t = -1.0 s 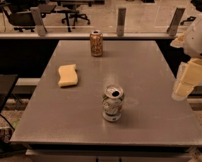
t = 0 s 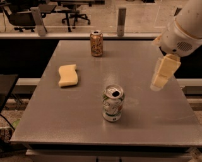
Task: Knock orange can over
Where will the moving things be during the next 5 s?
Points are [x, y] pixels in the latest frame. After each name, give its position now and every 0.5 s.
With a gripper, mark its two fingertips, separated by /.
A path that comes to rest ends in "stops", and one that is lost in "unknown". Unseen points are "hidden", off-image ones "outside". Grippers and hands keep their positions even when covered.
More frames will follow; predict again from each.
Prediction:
robot gripper: [155, 89]/[154, 81] [140, 80]/[139, 74] [127, 72]/[127, 65] [116, 63]/[116, 57] [108, 57]/[109, 52] [100, 54]/[102, 49] [95, 51]/[97, 46] [91, 49]/[93, 44] [89, 48]/[92, 43] [90, 46]/[92, 43] [93, 44]/[94, 42]

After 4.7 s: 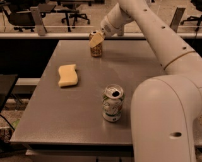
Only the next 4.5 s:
orange soda can: [96, 44] [99, 41] [101, 39] [105, 39] [110, 44] [114, 49] [115, 55] [116, 60] [116, 63] [107, 66]
robot gripper: [91, 46]/[92, 43] [94, 44]/[95, 41] [97, 42]/[98, 39] [101, 43]/[101, 40] [108, 49]/[107, 45] [113, 55]/[112, 50] [115, 61]/[113, 56] [117, 66]/[113, 60] [118, 71]/[113, 63] [123, 76]/[108, 62]

